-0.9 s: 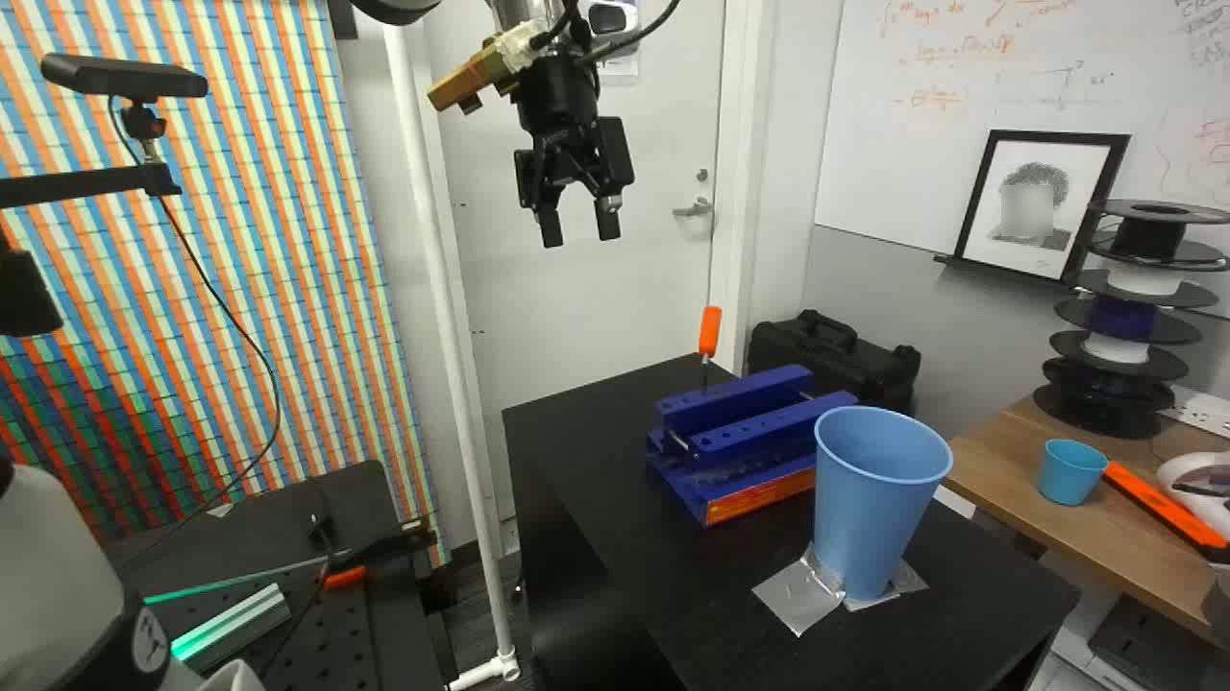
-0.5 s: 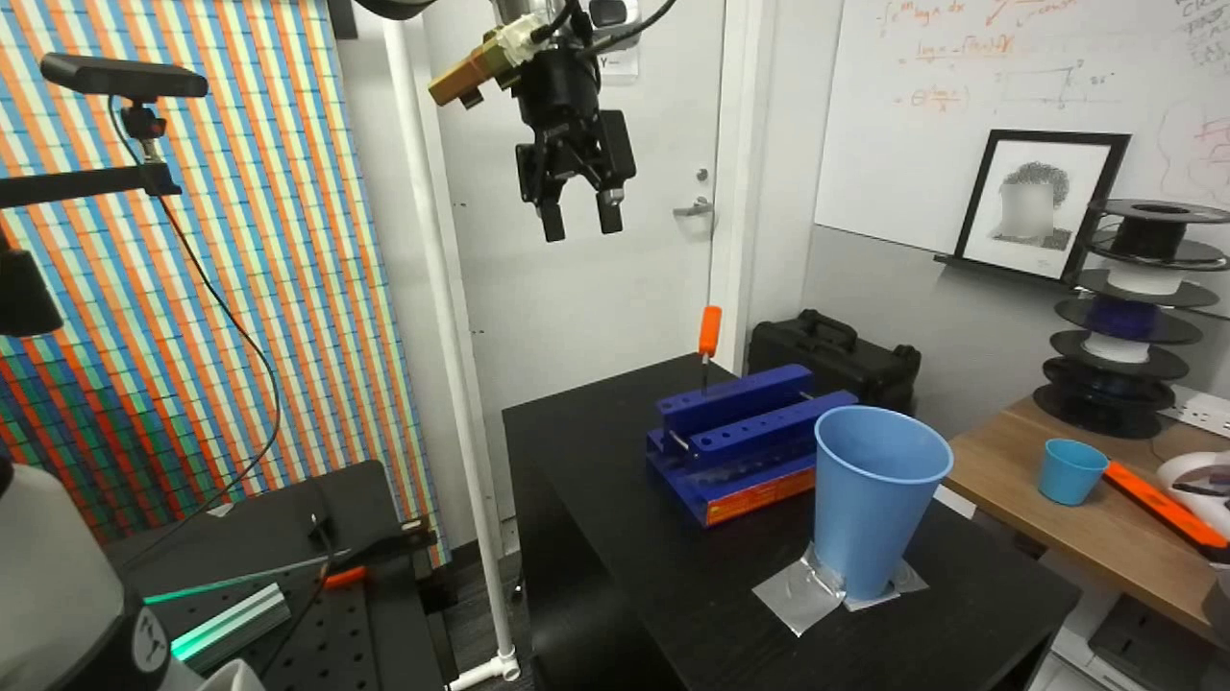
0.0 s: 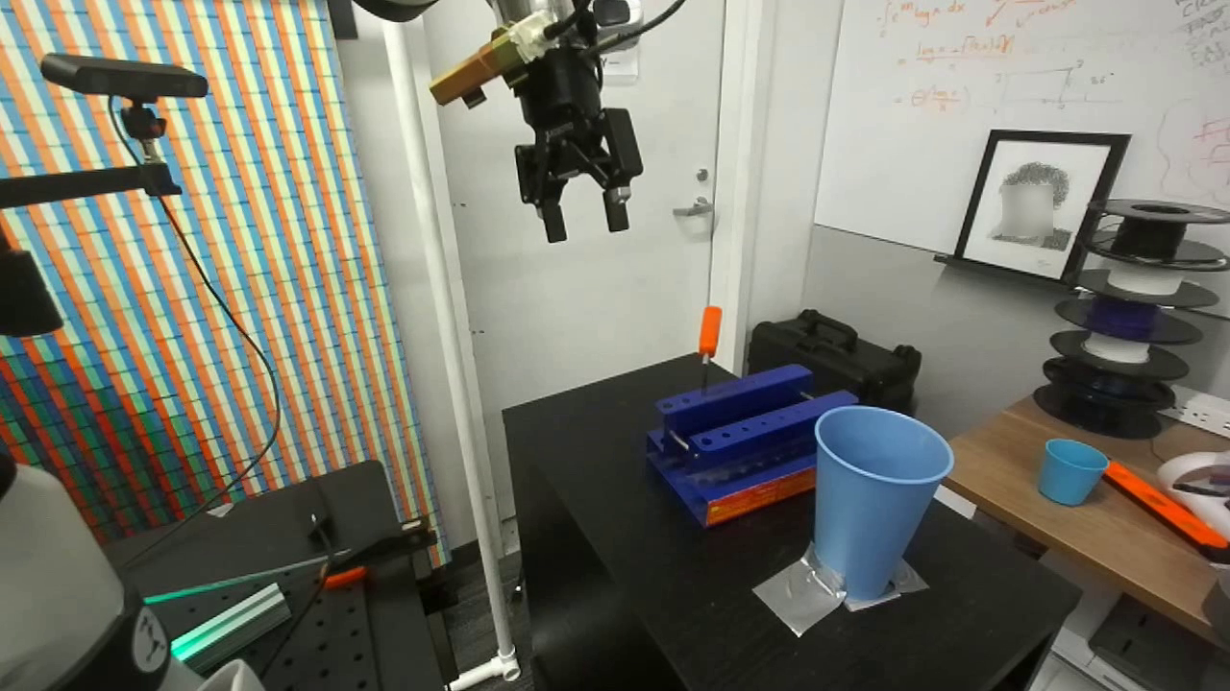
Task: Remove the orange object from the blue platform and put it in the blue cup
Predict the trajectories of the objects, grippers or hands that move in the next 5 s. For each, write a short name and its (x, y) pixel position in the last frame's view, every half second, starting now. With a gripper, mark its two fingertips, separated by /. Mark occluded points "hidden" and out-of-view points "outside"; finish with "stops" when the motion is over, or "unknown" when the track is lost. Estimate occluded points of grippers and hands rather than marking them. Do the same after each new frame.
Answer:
orange T-handle hex key: (707, 361) (707, 361) (707, 361) (707, 361) (706, 361) (702, 361) (699, 350) (696, 309) (686, 245) (754, 191) (796, 233)
gripper: (619, 231)/(561, 242) (694, 224)/(617, 237) (735, 259)/(647, 266) (739, 309)/(653, 308) (732, 334)/(671, 331) (714, 338)/(694, 337) (715, 333)/(695, 333) (714, 285)/(694, 286) (689, 211)/(669, 213) (759, 129)/(736, 136) (812, 168)/(785, 173)

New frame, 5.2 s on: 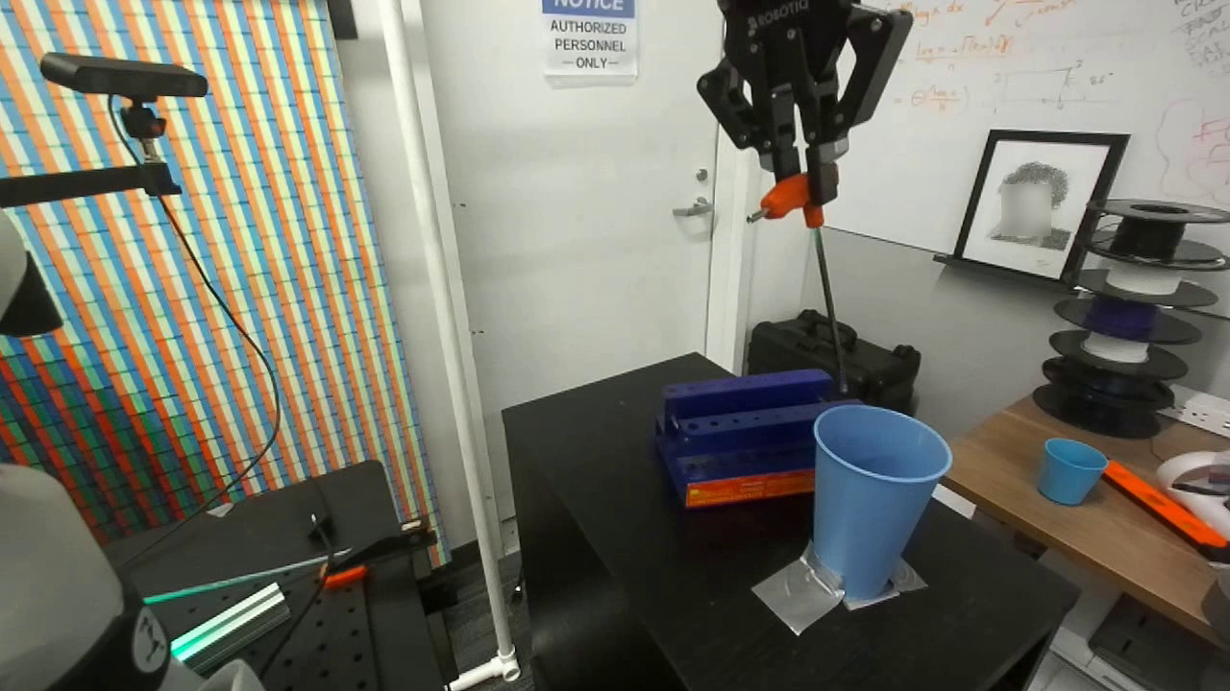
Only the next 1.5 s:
orange T-handle hex key: (809, 259) (818, 376) (814, 465) (815, 466)
gripper: (824, 205)/(798, 208) (846, 294)/(819, 292) (896, 307)/(806, 297) (900, 206)/(788, 208)

